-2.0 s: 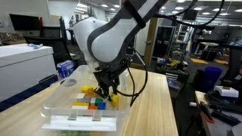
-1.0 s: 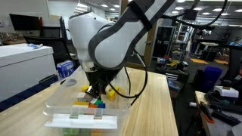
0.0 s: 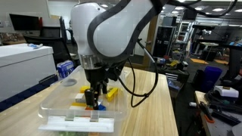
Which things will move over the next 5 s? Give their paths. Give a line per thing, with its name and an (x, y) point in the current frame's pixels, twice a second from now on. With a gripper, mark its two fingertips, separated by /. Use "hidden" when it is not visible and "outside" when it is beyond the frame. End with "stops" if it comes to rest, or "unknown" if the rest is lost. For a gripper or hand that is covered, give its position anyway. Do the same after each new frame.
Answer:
blue and green block stack: (101, 108) (102, 108) (105, 104) (105, 100) (107, 92) (106, 76) (109, 46) (115, 38) (119, 38) (119, 40) (116, 44)
clear plastic bin: (86, 103) (86, 103) (88, 102) (91, 100) stops
gripper: (105, 94)/(97, 108) (106, 99)/(98, 114) (109, 102)/(102, 112) (107, 102)/(103, 107) (108, 93)/(104, 98) (107, 79)/(103, 83) (110, 48)/(104, 49) (117, 41)/(111, 42) (122, 41)/(117, 40) (122, 43)/(117, 43) (118, 47)/(113, 46)

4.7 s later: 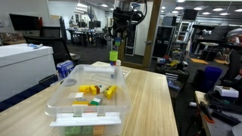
blue and green block stack: (118, 42) (114, 46) (113, 47) (113, 48) (113, 49) (112, 48) (113, 48) stops
gripper: (120, 45)/(115, 45) (116, 48)/(111, 47) (115, 50)/(110, 50) (115, 51)/(110, 51) (115, 52)/(110, 52) (115, 52)/(110, 52) (116, 52)/(111, 52) (116, 51)/(111, 51) stops

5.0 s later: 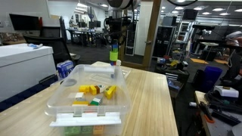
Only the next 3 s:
gripper: (118, 51)/(113, 51) (118, 51)/(113, 51) (117, 52)/(112, 52) (116, 52)/(112, 52) (119, 51)/(108, 50) (120, 50)/(107, 50) (116, 42)/(101, 41)

